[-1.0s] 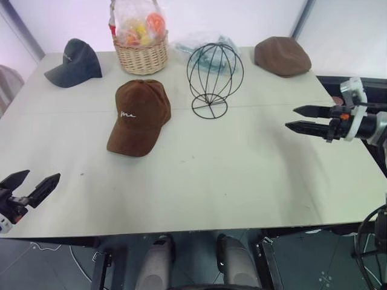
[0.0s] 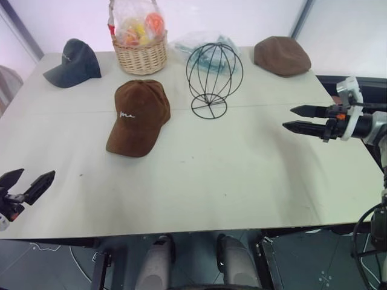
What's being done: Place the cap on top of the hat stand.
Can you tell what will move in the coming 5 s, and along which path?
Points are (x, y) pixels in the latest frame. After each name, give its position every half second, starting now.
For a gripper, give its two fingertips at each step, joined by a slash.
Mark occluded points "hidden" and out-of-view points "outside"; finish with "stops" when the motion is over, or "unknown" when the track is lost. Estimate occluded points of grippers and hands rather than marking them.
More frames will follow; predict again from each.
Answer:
brown baseball cap with white lettering: (139, 117) (139, 117) (139, 117) (139, 117) (140, 114) (168, 79) (212, 23) (221, 28) (232, 46) (233, 66) (231, 76)
left gripper: (24, 169)/(55, 170) (28, 162)/(61, 178) (69, 138)/(87, 158) (108, 136)/(118, 155) (124, 134)/(125, 142) (156, 103)/(154, 108) (202, 50)/(201, 56) (217, 59)/(216, 65) (231, 75)/(229, 80) (233, 93)/(231, 98) (228, 101)/(227, 109)
right gripper: (290, 110)/(282, 124) (268, 111)/(264, 128) (256, 114)/(254, 133) (258, 113)/(255, 133) (260, 112)/(256, 131) (278, 102)/(272, 120) (307, 85)/(298, 102) (334, 73)/(324, 89) (337, 77)/(327, 93) (337, 79)/(326, 95) (335, 81)/(324, 97)

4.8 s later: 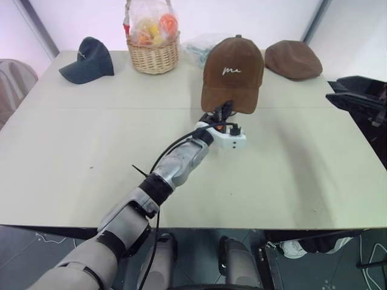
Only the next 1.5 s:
brown baseball cap with white lettering: (232, 76) (230, 78) (228, 80) (226, 82)
left gripper: (232, 101)/(230, 106) (221, 102)/(221, 114) (210, 103)/(211, 121) (193, 101)/(197, 126)
right gripper: (336, 80)/(325, 96) (332, 83)/(321, 99) (328, 87)/(317, 102) (323, 92)/(313, 106)

